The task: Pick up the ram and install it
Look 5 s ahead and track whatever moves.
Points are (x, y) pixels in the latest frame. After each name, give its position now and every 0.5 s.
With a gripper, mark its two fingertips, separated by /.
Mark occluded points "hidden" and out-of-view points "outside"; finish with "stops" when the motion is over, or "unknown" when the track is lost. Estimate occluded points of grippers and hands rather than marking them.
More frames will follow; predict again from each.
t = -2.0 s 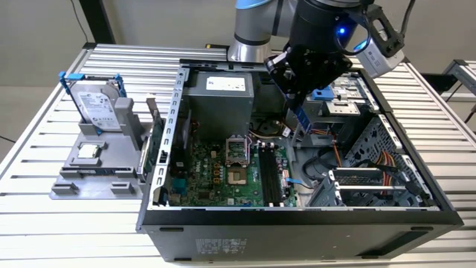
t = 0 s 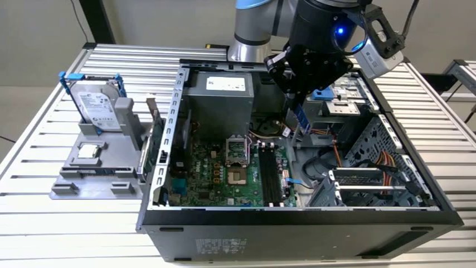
RAM stick: (295, 103) (294, 104) (294, 105) (293, 106) (293, 107) (292, 108) (292, 109) (291, 110) (291, 111) stops

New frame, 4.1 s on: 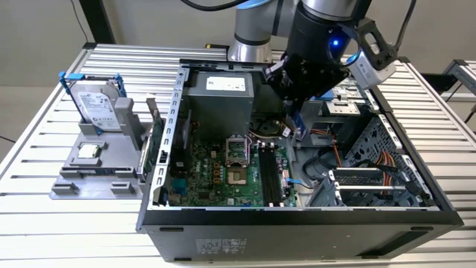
RAM stick: (291, 111) (290, 112) (289, 114) (289, 116) (288, 117) (288, 118) (287, 119) (287, 120) stops
gripper: (292, 112)/(292, 112) (291, 113)/(291, 113) (291, 114)/(291, 114) (291, 115)/(291, 115) (290, 116)/(290, 116) (290, 117)/(290, 117) (290, 118)/(290, 118) stops

